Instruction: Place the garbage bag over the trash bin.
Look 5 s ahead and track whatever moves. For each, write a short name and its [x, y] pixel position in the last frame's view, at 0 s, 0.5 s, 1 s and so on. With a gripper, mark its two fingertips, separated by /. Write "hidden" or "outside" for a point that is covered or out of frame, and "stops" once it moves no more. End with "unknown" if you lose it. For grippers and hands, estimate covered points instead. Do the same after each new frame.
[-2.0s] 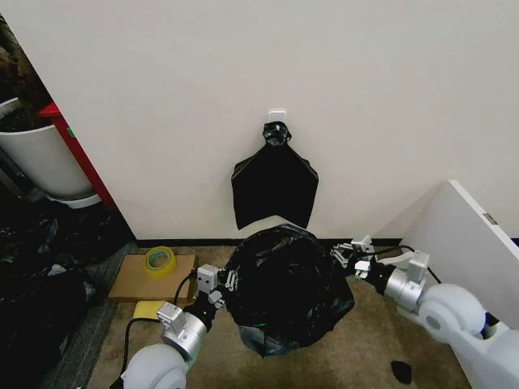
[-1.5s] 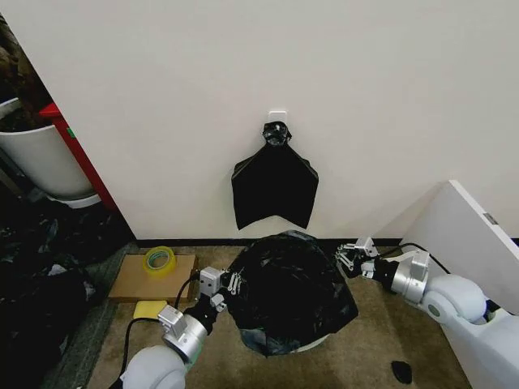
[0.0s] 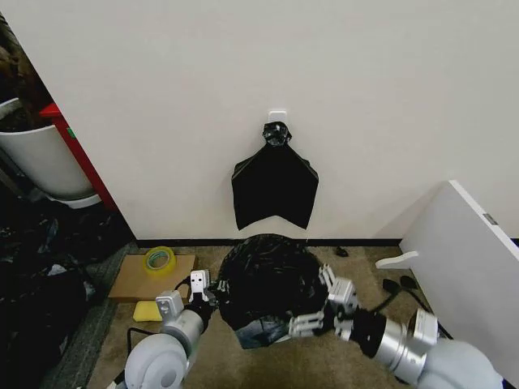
black garbage bag: [270, 290] [268, 297] [269, 297] [270, 296] [270, 294] [270, 291] [261, 286] [244, 274] [245, 274] [250, 276] [251, 276]
pale green trash bin: [272, 295] [268, 303] [268, 303] [268, 300] [268, 297] [267, 294] [260, 290] [244, 278] [245, 278] [250, 280] [251, 281]
robot's left gripper: [230, 274]/[231, 274] [226, 278]/[227, 278] [228, 276]/[228, 276] [229, 274]/[230, 274] [228, 272]/[228, 272] [225, 269]/[225, 269] [224, 271]/[224, 271] [198, 260]/[199, 259] [202, 260]/[202, 260] [205, 262]/[206, 261] [207, 262]/[207, 262]
robot's right gripper: [290, 263]/[266, 300] [280, 303]/[265, 349] [273, 322]/[267, 344] [278, 336]/[278, 336] [277, 351]/[277, 351] [295, 354]/[295, 355] [302, 344]/[302, 344] [316, 306]/[308, 320] [316, 278]/[300, 293] [305, 280]/[297, 286] [301, 286]/[301, 286]

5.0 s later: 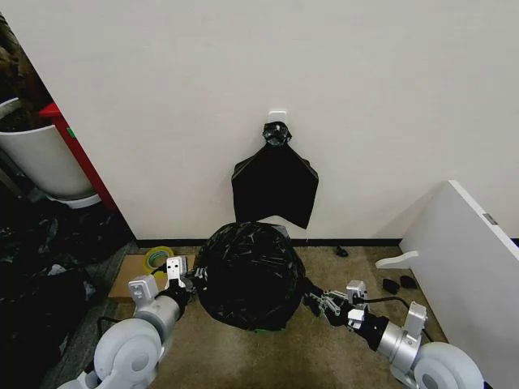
black garbage bag: [251, 276] [256, 280] [249, 274] [250, 273] [253, 274] [257, 272] [256, 270] [248, 264] [250, 259] [267, 269] [283, 282]
pale green trash bin: [251, 281] [255, 286] [249, 281] [250, 280] [254, 281] [257, 279] [256, 276] [248, 269] [250, 265] [266, 274] [282, 286]
robot's left gripper: [207, 262]/[207, 262] [214, 262]/[214, 262] [203, 264]/[203, 264] [199, 264]/[199, 264] [213, 268]/[214, 268] [217, 267]/[217, 267] [217, 268]/[218, 268] [211, 262]/[211, 262] [208, 248]/[208, 248] [228, 255]/[228, 255] [244, 263]/[245, 264]
robot's right gripper: [301, 286]/[301, 286] [304, 288]/[304, 288] [313, 280]/[304, 287] [302, 312]/[285, 348] [269, 315]/[252, 350] [264, 325]/[248, 359] [267, 317]/[251, 348] [272, 328]/[257, 368] [269, 296]/[253, 314] [268, 279]/[263, 281] [291, 270]/[291, 270]

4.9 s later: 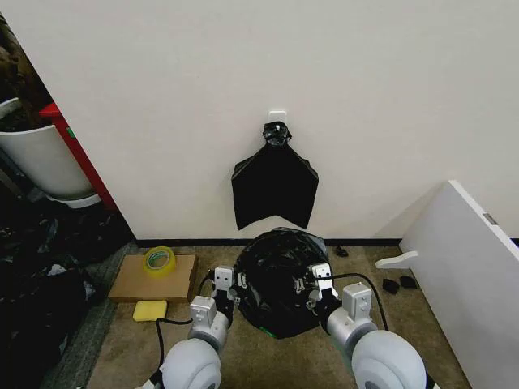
black garbage bag: [282, 282] [284, 284] [287, 286] [291, 290] [294, 294] [298, 298] [300, 300] [298, 297] [302, 297] [305, 302] [307, 306]
pale green trash bin: [281, 286] [283, 288] [285, 290] [288, 294] [291, 297] [294, 301] [296, 304] [294, 301] [298, 301] [301, 303] [303, 304]
robot's left gripper: [243, 262]/[244, 262] [247, 265]/[248, 265] [245, 263]/[245, 263] [249, 264]/[249, 264] [252, 266]/[252, 266] [257, 269]/[258, 269] [257, 269]/[258, 269] [254, 267]/[254, 267] [258, 267]/[258, 268] stops
robot's right gripper: [290, 270]/[290, 270] [290, 273]/[289, 273] [295, 270]/[295, 270] [276, 286]/[276, 286] [284, 283]/[284, 283] [279, 287]/[279, 287] [285, 286]/[285, 286] [283, 276]/[283, 276] [291, 274]/[291, 274] [290, 272]/[290, 272] [287, 279]/[287, 279]

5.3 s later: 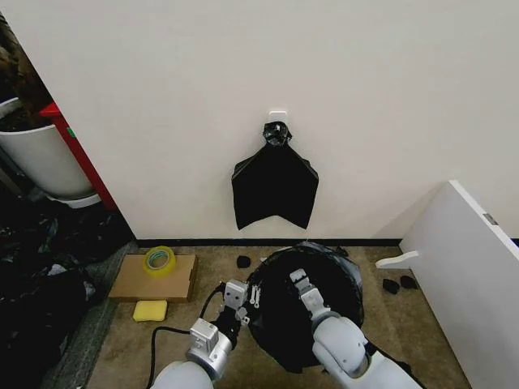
black garbage bag: [306, 306] [302, 308] [302, 309] [302, 309] [288, 294] [264, 270] [256, 269] [259, 272] [260, 272] stops
pale green trash bin: [302, 304] [298, 301] [297, 301] [296, 301] [285, 291] [265, 273] [258, 269] [261, 271] stops
robot's left gripper: [260, 270]/[261, 270] [261, 272]/[261, 272] [264, 274]/[264, 275] [265, 276]/[265, 276] [255, 268]/[256, 268] [221, 253]/[221, 253] [218, 261]/[218, 261] [221, 262]/[221, 262] stops
robot's right gripper: [294, 271]/[294, 271] [290, 276]/[290, 276] [287, 280]/[287, 280] [287, 280]/[286, 280] [283, 279]/[283, 279] [270, 273]/[264, 277] [310, 279]/[284, 291] [307, 278]/[288, 287] [306, 283]/[301, 285] [309, 281]/[309, 281] [314, 282]/[313, 282]

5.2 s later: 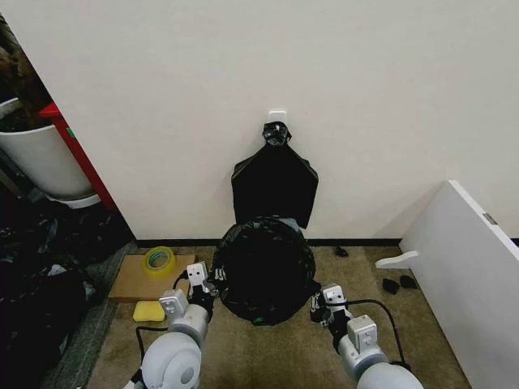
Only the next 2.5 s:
robot's left gripper: [223, 260]/[223, 260] [219, 265]/[219, 265] [215, 270]/[216, 270] [228, 274]/[228, 274] [227, 268]/[236, 264] [211, 265]/[237, 258]
robot's right gripper: [309, 282]/[309, 282] [316, 281]/[309, 283] [331, 293]/[307, 299] [334, 290]/[300, 297] [332, 285]/[298, 292] [334, 279]/[300, 285]

